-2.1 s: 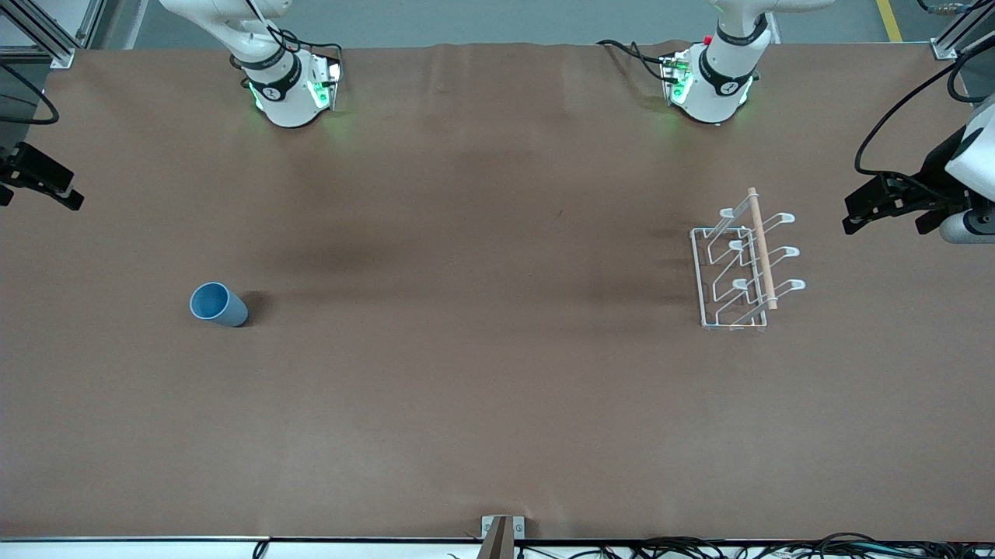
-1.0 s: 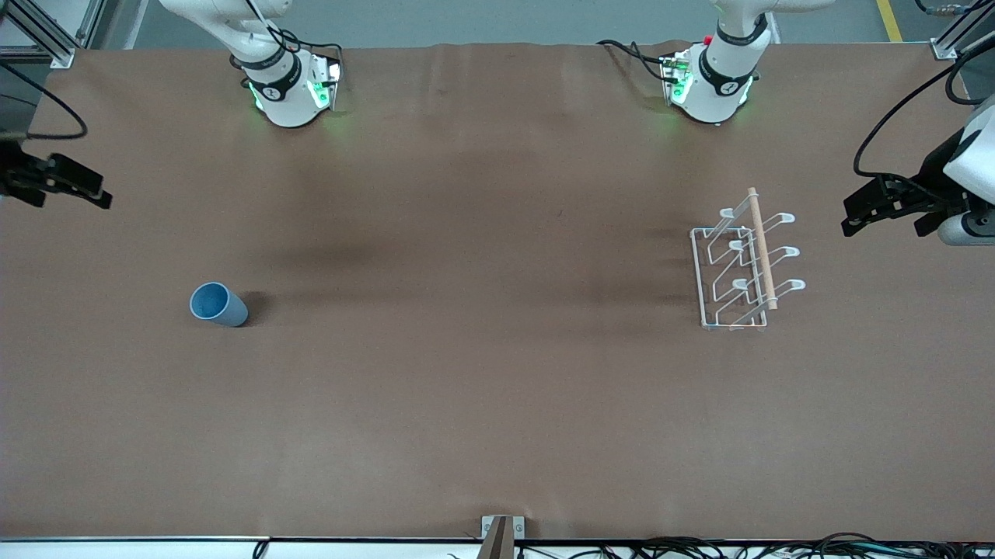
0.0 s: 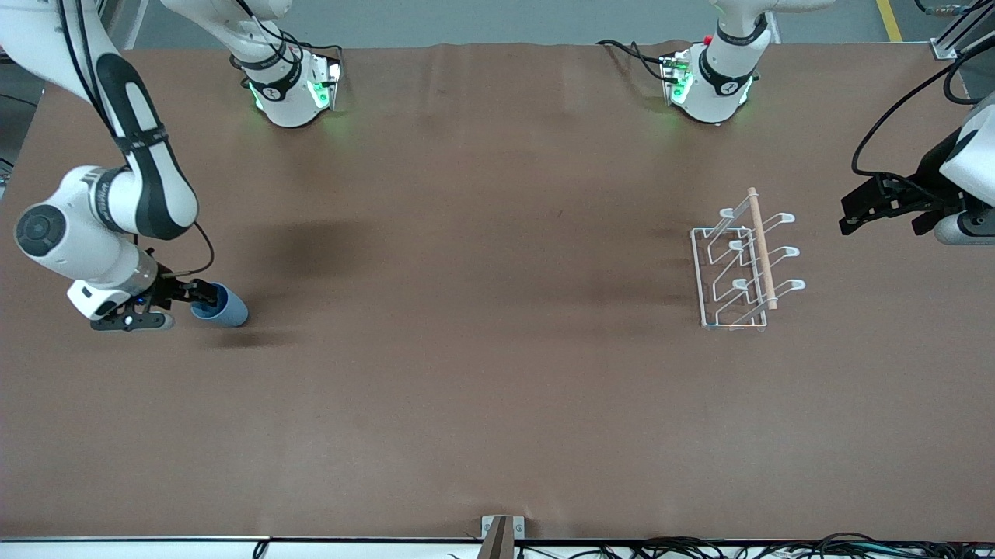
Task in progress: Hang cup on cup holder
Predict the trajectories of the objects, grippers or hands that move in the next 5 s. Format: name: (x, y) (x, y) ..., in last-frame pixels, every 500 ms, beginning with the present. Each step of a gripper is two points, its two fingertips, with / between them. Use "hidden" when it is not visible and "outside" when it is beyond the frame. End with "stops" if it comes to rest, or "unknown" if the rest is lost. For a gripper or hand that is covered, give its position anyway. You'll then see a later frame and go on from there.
blue cup: (219, 304) (219, 304) (213, 303) (232, 283) (308, 238) (397, 198) (472, 166) (496, 152) (497, 156) (498, 161) (505, 160)
robot's left gripper: (846, 230)/(913, 229) (844, 229)/(911, 229) (840, 228)/(907, 229) (838, 228)/(905, 228) (837, 228)/(904, 229) (805, 223)/(872, 232) (665, 184)/(722, 214) (528, 136)/(565, 180) (499, 113)/(529, 162) (481, 141)/(505, 185) (488, 141)/(509, 180)
robot's right gripper: (168, 304)/(211, 302) (186, 308)/(215, 307) (199, 310)/(201, 310) (179, 295)/(181, 295) (272, 243)/(273, 242) (391, 201)/(392, 201) (470, 167)/(471, 167) (491, 155)/(492, 155) stops

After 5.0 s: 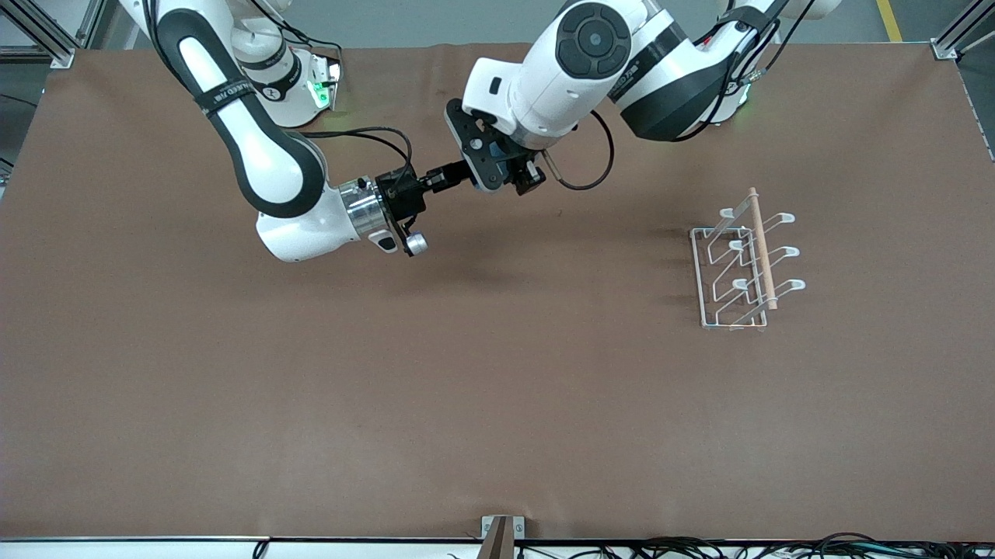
blue cup: (499, 158) (561, 180) (647, 197) (717, 229) (749, 258) (748, 270) (744, 278) (726, 293) stops
robot's left gripper: (486, 141)/(506, 180) (547, 160)/(566, 197) (649, 175)/(666, 211) (728, 218)/(741, 254) (758, 244)/(765, 280) (760, 255)/(765, 291) (756, 252)/(767, 293) (757, 253)/(782, 290) (765, 257)/(825, 263) (798, 237)/(863, 233) (847, 192)/(911, 189)
robot's right gripper: (492, 160)/(493, 159) (466, 184)/(474, 181) (292, 238)/(324, 238) (124, 265)/(175, 270) outside/(63, 230) outside/(56, 214) outside/(60, 213) outside/(61, 213) outside/(62, 212) (1, 203)/(66, 212) (2, 202)/(67, 211)

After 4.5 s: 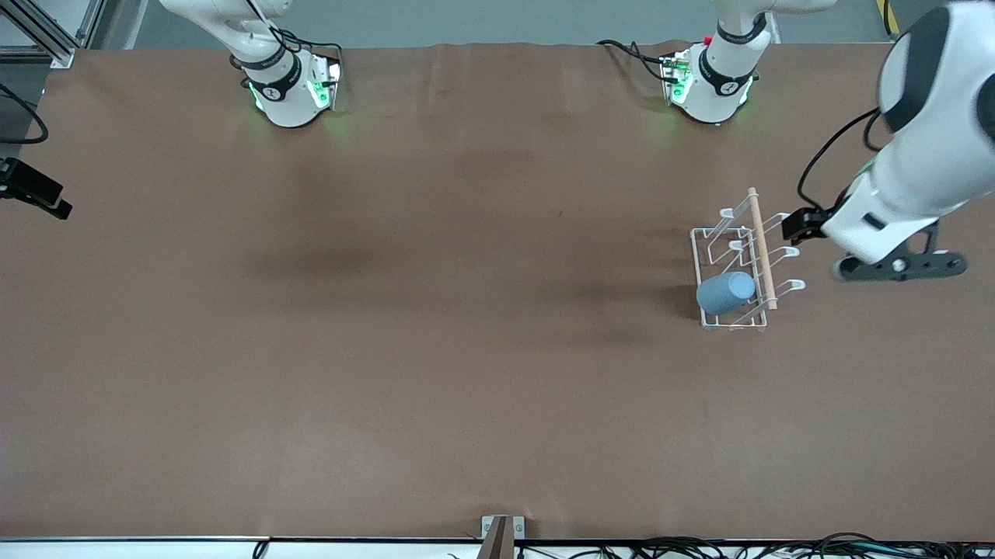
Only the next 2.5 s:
robot's left gripper: (796, 239)/(862, 235) (846, 194)/(910, 191) (865, 188)/(932, 185) (859, 192)/(927, 189) stops

